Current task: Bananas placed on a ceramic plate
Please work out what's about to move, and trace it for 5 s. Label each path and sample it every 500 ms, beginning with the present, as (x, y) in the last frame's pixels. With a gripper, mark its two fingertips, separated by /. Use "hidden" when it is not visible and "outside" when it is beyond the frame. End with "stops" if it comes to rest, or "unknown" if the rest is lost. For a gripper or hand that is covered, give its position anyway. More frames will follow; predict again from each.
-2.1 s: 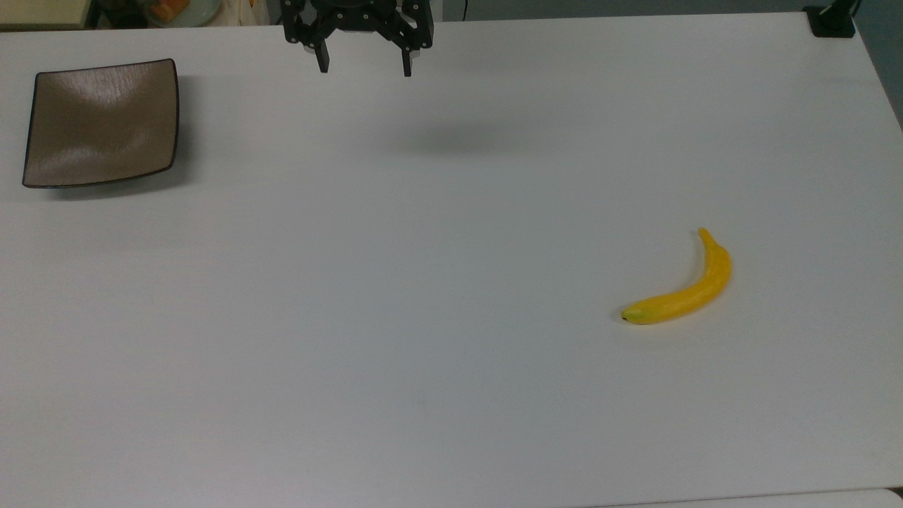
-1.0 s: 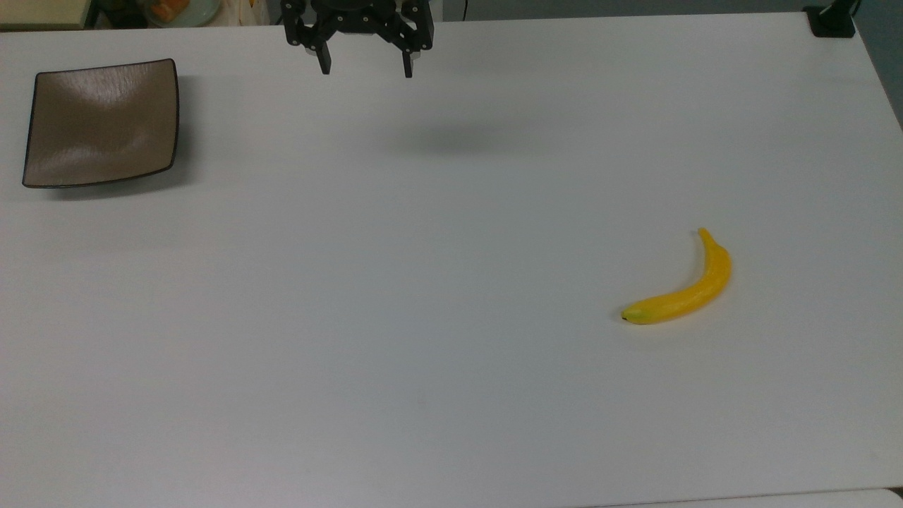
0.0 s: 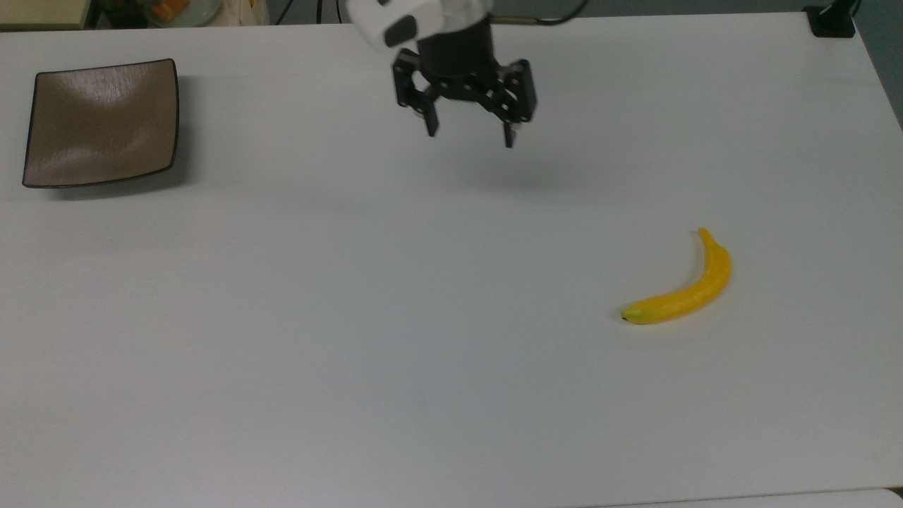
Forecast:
yellow banana: (693, 286) (693, 286) (693, 286) (693, 286) (693, 286) (691, 288) (677, 297) (654, 294) (598, 251) (538, 213) (431, 177)
gripper: (440, 134)/(511, 146) (547, 185)/(612, 207) (622, 225)/(681, 251) (646, 253)/(701, 282) (654, 273)/(709, 302) (671, 293)/(704, 309) (677, 301)/(697, 310) (658, 304)/(680, 312) (602, 256)/(625, 262) (541, 215)/(564, 217) (441, 187)/(463, 185)

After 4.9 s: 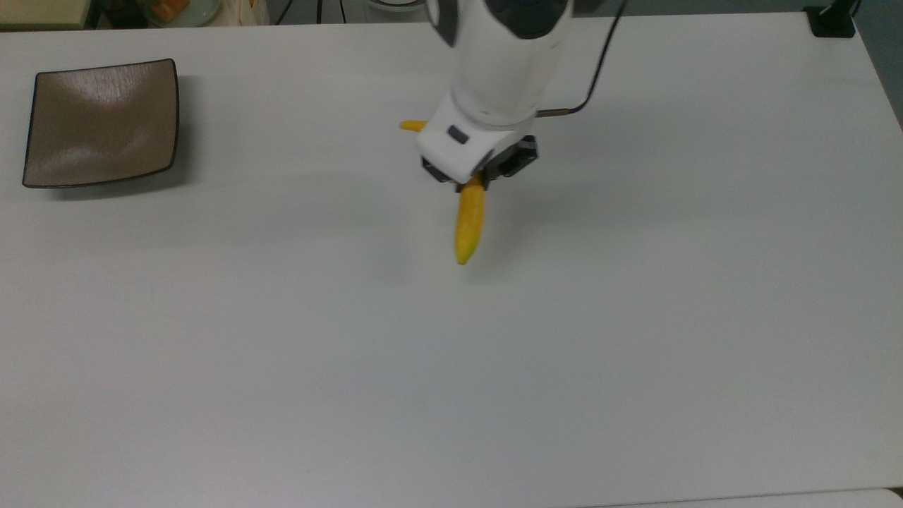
yellow banana: (456, 183) (339, 154) (246, 132) (175, 115) (129, 114) (109, 123) stops
gripper: (470, 187)/(491, 185) (346, 164)/(369, 162) (255, 133)/(279, 134) (180, 103)/(203, 104) (122, 109)/(146, 109) (79, 100)/(131, 102) (83, 104)/(153, 110) (186, 85)/(257, 93) (301, 90)/(378, 94) (370, 98)/(446, 96) (401, 107)/(473, 103)

